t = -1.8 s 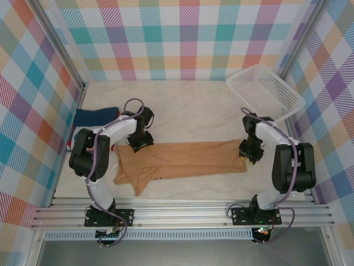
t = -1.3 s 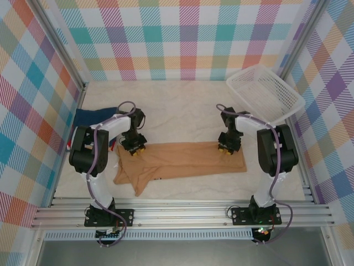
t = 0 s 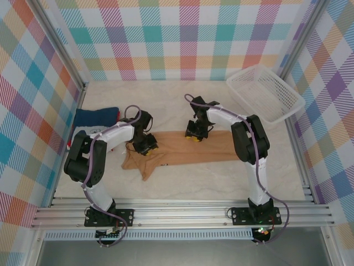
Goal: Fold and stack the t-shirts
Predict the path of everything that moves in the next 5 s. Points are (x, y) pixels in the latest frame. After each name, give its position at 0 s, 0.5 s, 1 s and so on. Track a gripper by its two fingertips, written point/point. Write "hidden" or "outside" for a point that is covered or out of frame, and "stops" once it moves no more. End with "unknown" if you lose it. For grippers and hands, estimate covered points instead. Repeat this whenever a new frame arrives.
robot's left gripper: (151, 153)/(155, 150) (150, 156)/(153, 155) (154, 153)/(154, 153) (165, 164)/(165, 164) (165, 168)/(173, 165) (140, 189)/(147, 184) (145, 183)/(149, 179) (146, 181)/(146, 181) (149, 163)/(149, 163) (146, 159)/(146, 159) (147, 156)/(147, 156)
robot's right gripper: (188, 138)/(193, 140) (188, 139)/(193, 140) (188, 139)/(193, 141) (189, 139)/(194, 141) (189, 139)/(195, 141) (170, 152)/(174, 152) (162, 160)/(164, 160) (163, 161)/(165, 161) (163, 157)/(166, 158) (168, 150)/(172, 151) (174, 166)/(180, 168)

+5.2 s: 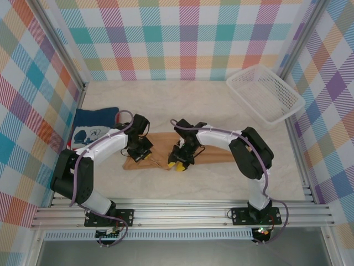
tan t-shirt: (187, 149) (187, 149) (187, 149) (187, 149) (187, 149) (187, 149) (187, 149) (187, 149) (188, 146) (188, 143) (193, 141)
robot's left gripper: (147, 156)/(147, 156) (147, 156)/(147, 156) (145, 158)/(145, 158) (143, 153)/(144, 153) (142, 152)/(142, 152) (140, 154)/(140, 154) (140, 157)/(140, 157) (132, 156)/(140, 151) (139, 170)/(143, 167) (138, 153)/(142, 151) (156, 112)/(158, 110)
robot's right gripper: (170, 167)/(176, 170) (169, 168)/(172, 170) (171, 168)/(171, 168) (174, 162)/(174, 162) (173, 159)/(173, 159) (174, 158)/(174, 158) (175, 160)/(175, 160) (177, 153)/(182, 157) (226, 143)/(230, 146) (228, 149)/(233, 151) (211, 171)/(216, 174)

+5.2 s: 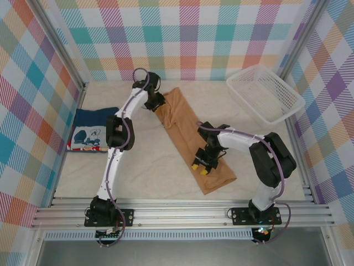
tan t-shirt: (194, 141) (194, 141) (190, 139) (185, 136) (181, 135) stops
robot's left gripper: (157, 109)/(161, 105) (151, 117)/(154, 114) (157, 118)/(159, 116) (163, 101)/(165, 98) (152, 128)/(157, 123) (160, 184)/(166, 180) (160, 185)/(166, 181) (165, 183)/(171, 179) (165, 187)/(171, 183) (165, 187)/(168, 185) (165, 184)/(165, 184)
robot's right gripper: (196, 169)/(201, 173) (206, 148)/(212, 151) (208, 159)/(214, 161) (188, 160)/(194, 162) (197, 156)/(204, 159) (201, 182)/(208, 186) (199, 178)/(203, 181) (201, 179)/(201, 179) stops

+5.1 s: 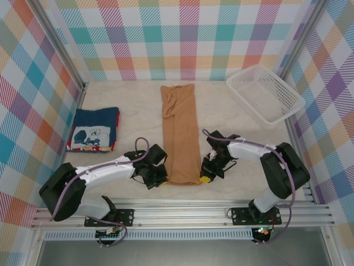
tan t-shirt: (181, 135) (180, 126) (180, 122) (180, 118) (180, 117) (180, 117) (180, 117) (180, 117) (180, 117) (181, 118) (181, 123)
robot's left gripper: (164, 183)/(165, 183) (165, 158)/(165, 158) (163, 139)/(163, 139) (162, 125)/(162, 125) (161, 120)/(167, 115) (160, 120)/(162, 118) (173, 126)/(173, 126) (170, 111)/(171, 111) (158, 133)/(164, 127) (166, 145)/(171, 141) (168, 148)/(168, 148)
robot's right gripper: (201, 181)/(201, 181) (198, 159)/(198, 159) (197, 137)/(197, 137) (191, 119)/(191, 119) (193, 113)/(198, 118) (200, 116)/(203, 118) (191, 125)/(192, 125) (191, 115)/(192, 117) (196, 127)/(203, 132) (193, 142)/(199, 146) (196, 148)/(196, 148)

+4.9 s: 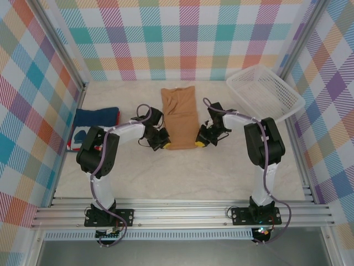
tan t-shirt: (181, 119) (184, 138) (186, 146) (187, 137) (186, 126) (186, 126) (189, 141) (191, 146) (191, 144) (192, 142) (192, 131)
robot's left gripper: (169, 145)/(169, 145) (165, 168)/(165, 168) (167, 154)/(167, 154) (168, 134)/(168, 134) (168, 120)/(168, 120) (167, 120)/(167, 119) (172, 157)/(172, 157) (175, 177)/(175, 177) (177, 170)/(177, 170) (176, 161)/(176, 161) (175, 129)/(175, 129)
robot's right gripper: (196, 145)/(196, 145) (198, 174)/(198, 174) (201, 162)/(201, 162) (201, 138)/(201, 138) (201, 120)/(201, 120) (200, 121)/(200, 121) (206, 154)/(206, 154) (211, 177)/(211, 177) (211, 169)/(211, 169) (212, 159)/(212, 159) (208, 126)/(208, 126)

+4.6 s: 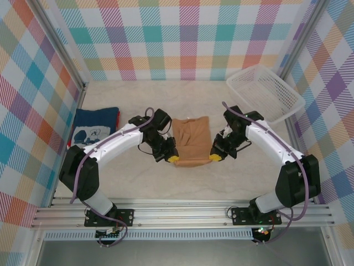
tan t-shirt: (192, 142) (192, 128) (187, 120) (185, 120) (184, 119) (183, 117) (182, 116) (182, 116) (186, 151) (187, 160) (187, 160)
robot's left gripper: (176, 159)/(176, 159) (176, 123)/(176, 123) (163, 113)/(166, 109) (169, 107)/(172, 103) (187, 115)/(188, 114) (182, 106)/(184, 104) (172, 103)/(175, 98) (170, 115)/(172, 113) (170, 146)/(172, 144) (174, 148)/(178, 147) (179, 168)/(182, 168)
robot's right gripper: (212, 158)/(212, 158) (206, 117)/(206, 117) (196, 104)/(201, 111) (205, 106)/(210, 109) (198, 120)/(199, 121) (196, 124)/(197, 124) (195, 117)/(196, 119) (186, 117)/(188, 118) (192, 157)/(196, 160) (199, 141)/(206, 143) (198, 146)/(206, 145)

